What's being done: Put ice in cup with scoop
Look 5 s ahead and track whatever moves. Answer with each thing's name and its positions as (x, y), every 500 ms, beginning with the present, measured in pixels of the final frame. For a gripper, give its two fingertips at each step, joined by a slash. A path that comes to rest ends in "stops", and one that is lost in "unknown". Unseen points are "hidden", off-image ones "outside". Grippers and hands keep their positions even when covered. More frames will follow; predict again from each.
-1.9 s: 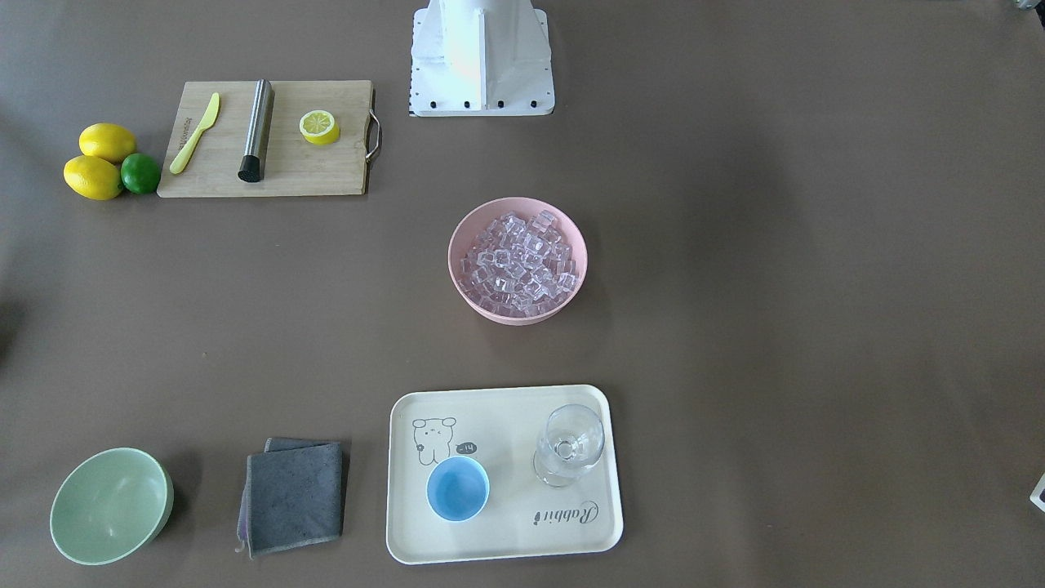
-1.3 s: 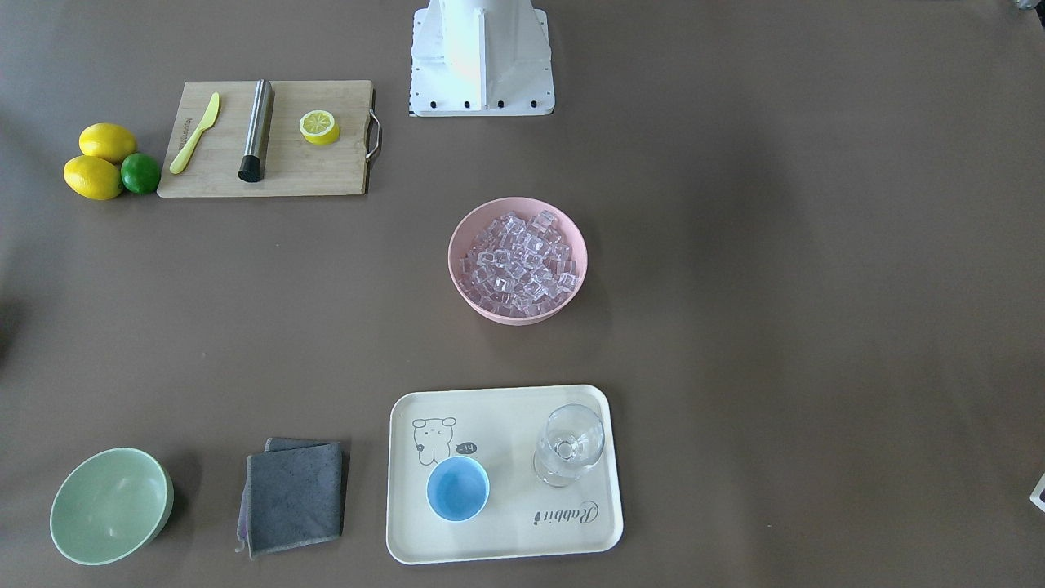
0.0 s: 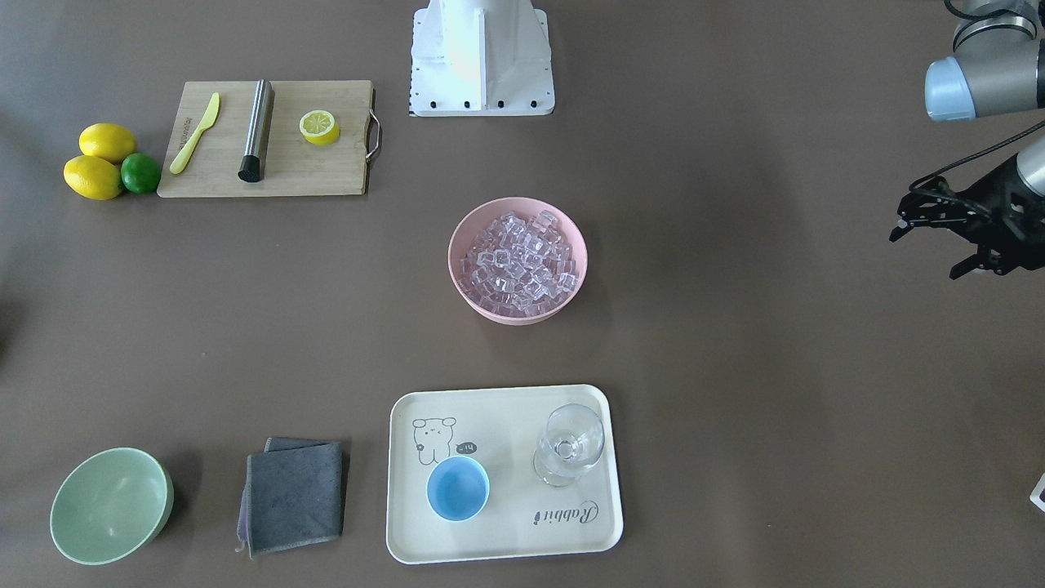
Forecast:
metal scoop: hidden hidden hidden hidden hidden hidden hidden hidden hidden (12, 298) (79, 269)
robot's left gripper: (957, 271)/(899, 238) (848, 279)/(802, 234) (754, 279)/(719, 229) (690, 277)/(664, 228) (625, 274)/(606, 226) (618, 279)/(607, 234) (615, 290)/(604, 245) (610, 301)/(596, 254) (603, 296)/(590, 248) (595, 296)/(582, 249) (594, 299)/(579, 252)

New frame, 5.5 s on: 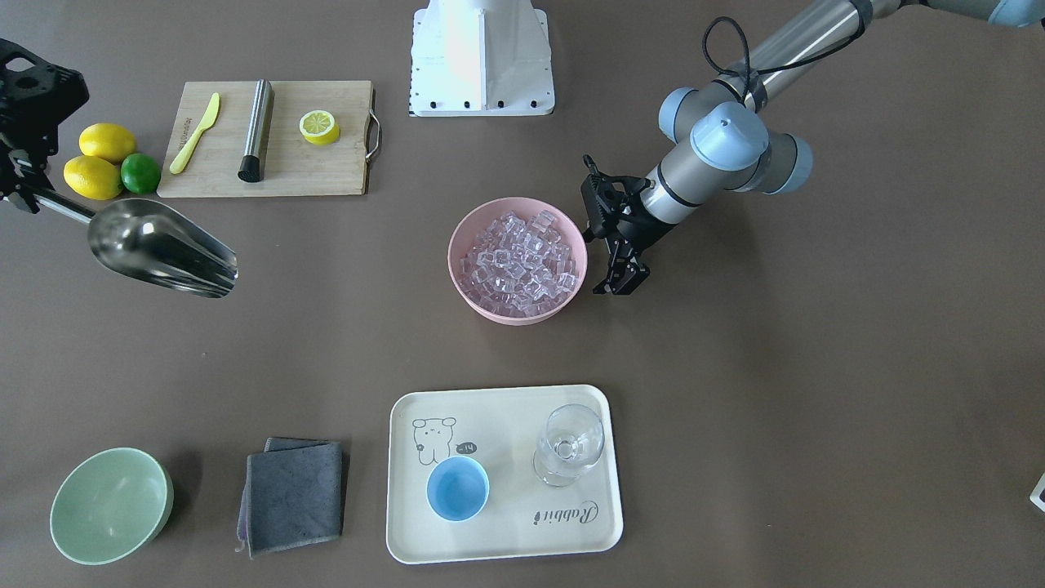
metal scoop: (144, 240) (217, 236) (290, 232) (349, 228) (379, 228) (409, 227) (421, 229) (432, 231) (443, 236) (453, 241) (464, 246)
robot's right gripper: (49, 196)/(35, 208) (131, 181)/(122, 194) (204, 191)/(197, 204) (258, 191)/(253, 205) (284, 182)/(280, 196) (314, 182)/(310, 196) (343, 189)/(340, 203) (354, 195)/(352, 209) (369, 190)/(368, 204) (380, 196)/(379, 210) (395, 211)/(393, 224)

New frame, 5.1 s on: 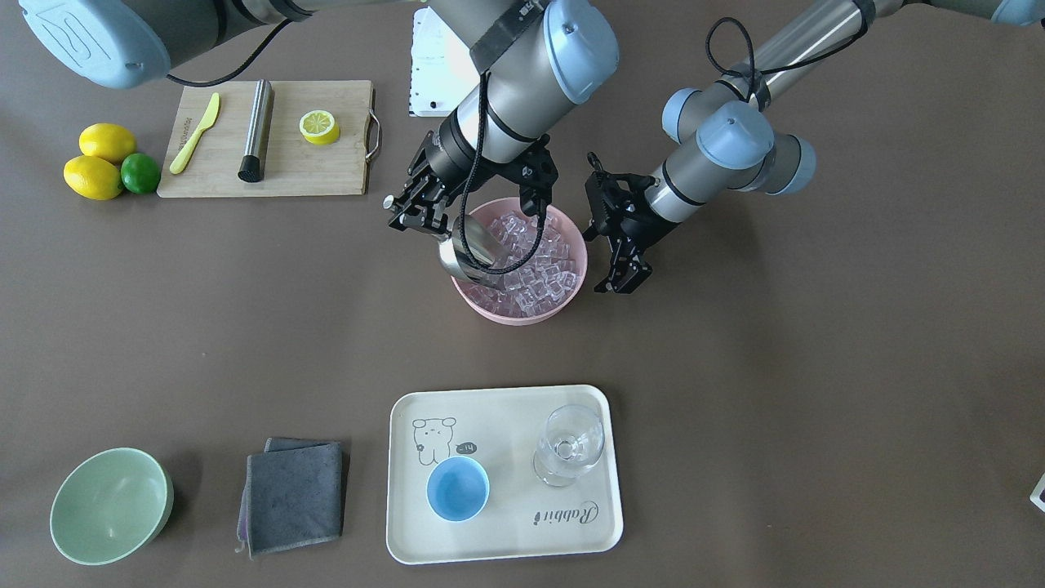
pink bowl of ice: (518, 261) (524, 266) (526, 267) (526, 266) (526, 265) (527, 265) (527, 265) (533, 259) (536, 253) (535, 247) (538, 241)
metal scoop: (465, 247) (476, 255) (482, 258) (484, 258) (487, 258) (490, 258) (494, 258) (500, 252) (503, 244) (500, 236) (503, 230)
small heap of clear ice cubes: (522, 265) (530, 271) (534, 273) (535, 273) (537, 273) (540, 273) (543, 273) (549, 267) (553, 259) (551, 252) (553, 245)
robot's right gripper: (396, 212)/(395, 225) (402, 222)/(401, 235) (400, 231)/(399, 244) (404, 231)/(403, 243) (409, 236)/(408, 248) (405, 242)/(404, 253) (416, 244)/(414, 255) (423, 241)/(421, 252) (423, 232)/(422, 243) stops

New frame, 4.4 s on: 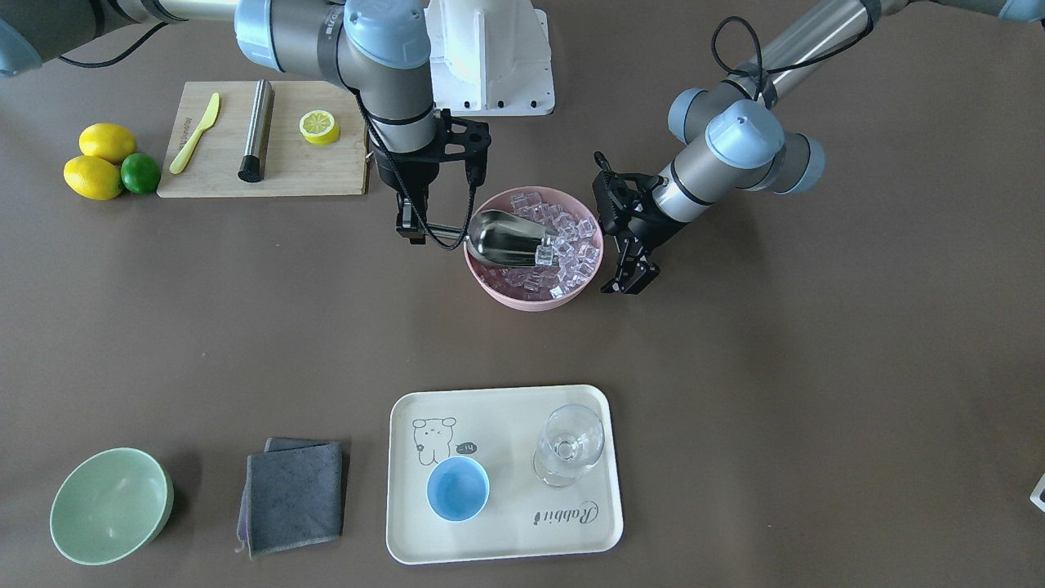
metal scoop: (500, 237) (502, 231) (503, 229) (502, 231) (501, 232) (466, 269) (430, 306) (404, 341) (399, 370) (395, 400) (396, 413)
small heap of clear ice cubes: (550, 253) (553, 246) (551, 244) (547, 245) (544, 247) (507, 291) (471, 335) (443, 375) (433, 403) (423, 431) (427, 449)
robot's right gripper: (420, 232)/(418, 242) (424, 228)/(422, 239) (428, 224)/(427, 235) (428, 223)/(426, 234) (420, 228)/(418, 239) (408, 237)/(404, 250) (363, 266)/(356, 279) (326, 293)/(315, 304) (315, 323)/(302, 333) (330, 332)/(317, 343) (333, 336)/(320, 347)

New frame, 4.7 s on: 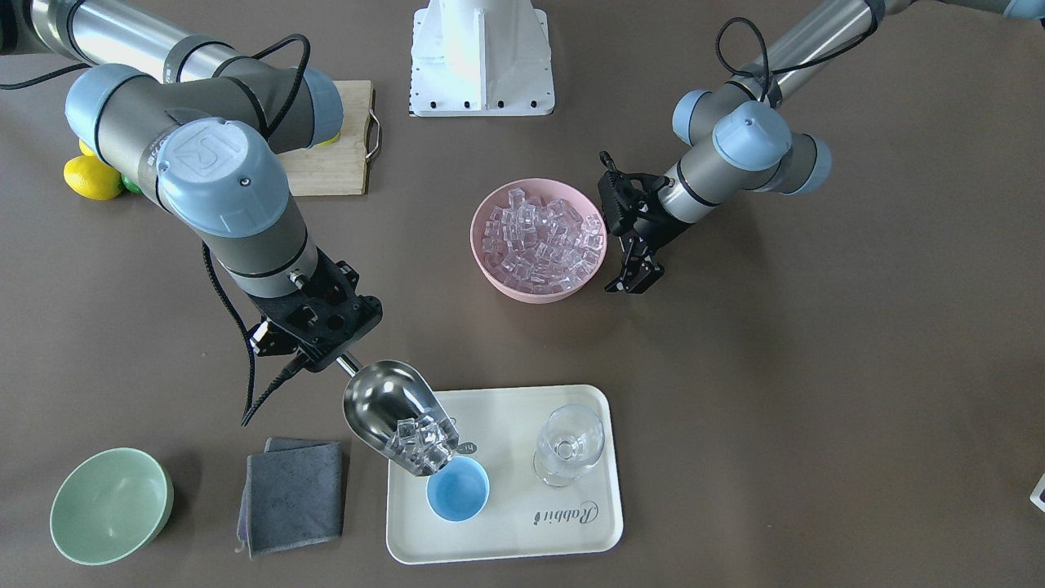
metal scoop: (394, 410) (397, 414) (400, 419) (401, 422) (362, 409) (324, 397) (246, 371) (105, 327) (55, 319) (28, 322) (5, 325)
small heap of clear ice cubes: (420, 441) (431, 453) (443, 464) (454, 476) (457, 480) (460, 484) stops
robot's left gripper: (607, 297)/(593, 249) (607, 297)/(593, 249) (607, 296)/(593, 248) (607, 296)/(593, 249) (607, 296)/(593, 248) (607, 296)/(592, 248) (611, 293)/(596, 244) (640, 277)/(625, 226) (685, 263)/(662, 208) (783, 259)/(741, 208) (925, 249)/(873, 212)
robot's right gripper: (329, 333)/(316, 344) (333, 342)/(319, 354) (334, 349)/(321, 361) (329, 339)/(315, 351) (325, 336)/(312, 348) (308, 319)/(295, 332) (201, 277)/(184, 285) (112, 230)/(94, 232) (54, 233)/(38, 233) (35, 252)/(20, 251) (28, 248)/(13, 248)

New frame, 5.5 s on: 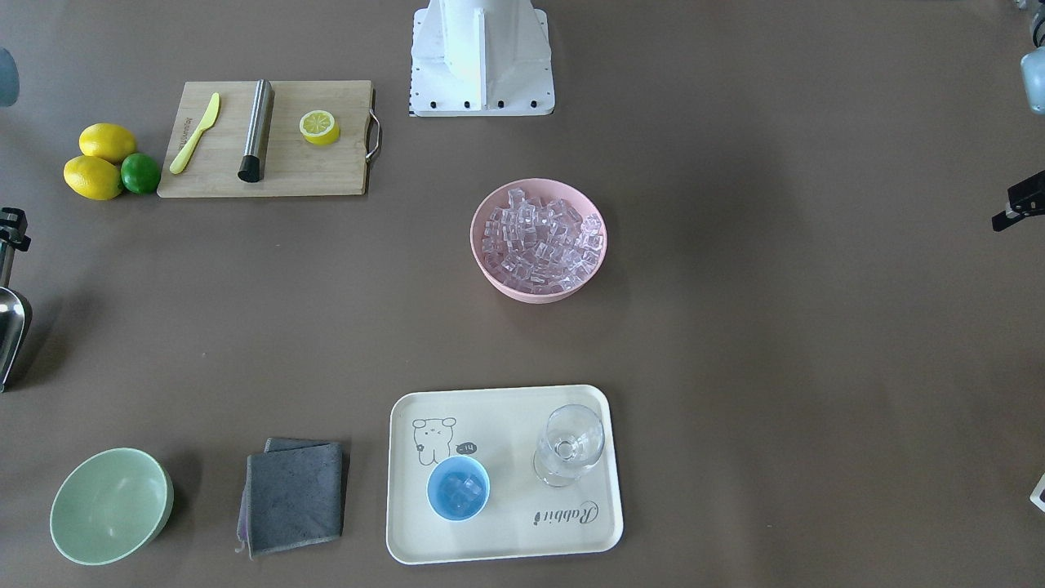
robot's left gripper: outside/(997, 223) outside outside outside stops
robot's right gripper: (26, 245)/(11, 245) (25, 245)/(10, 244) (25, 247)/(11, 247) (35, 247)/(12, 247) (40, 227)/outside outside outside outside stops

